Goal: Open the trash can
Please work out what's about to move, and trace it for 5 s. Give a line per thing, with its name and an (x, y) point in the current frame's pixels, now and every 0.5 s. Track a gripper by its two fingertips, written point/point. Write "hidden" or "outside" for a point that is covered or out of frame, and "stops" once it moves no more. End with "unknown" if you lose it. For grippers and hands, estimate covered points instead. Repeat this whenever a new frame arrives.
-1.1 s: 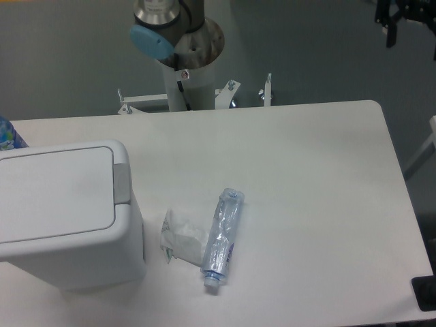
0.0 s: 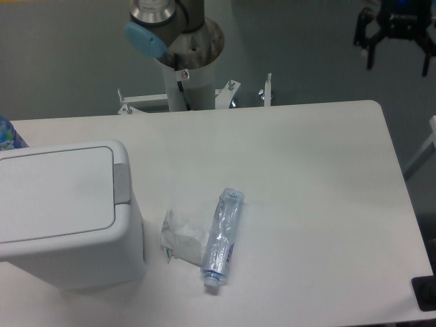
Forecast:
white trash can lid: (56, 194) (56, 194) (56, 194) (56, 194) (56, 194) (56, 194) (56, 194) (56, 194) (56, 194) (34, 196) (12, 197)
gripper: (428, 70)/(375, 65) (377, 108)/(323, 105) (292, 152)/(239, 153) (231, 173)/(178, 172) (193, 185)/(141, 182) (183, 190)/(132, 186) (178, 192)/(127, 188) stops

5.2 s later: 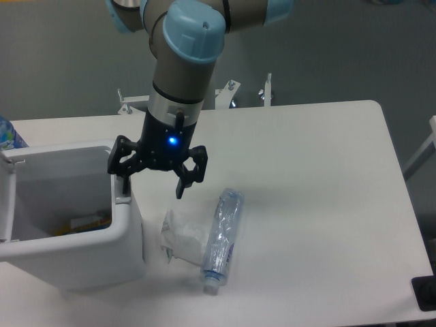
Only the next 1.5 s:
gripper: (177, 195)/(127, 191) (183, 195)/(128, 189) (305, 166)/(247, 176) (388, 134)/(329, 143)

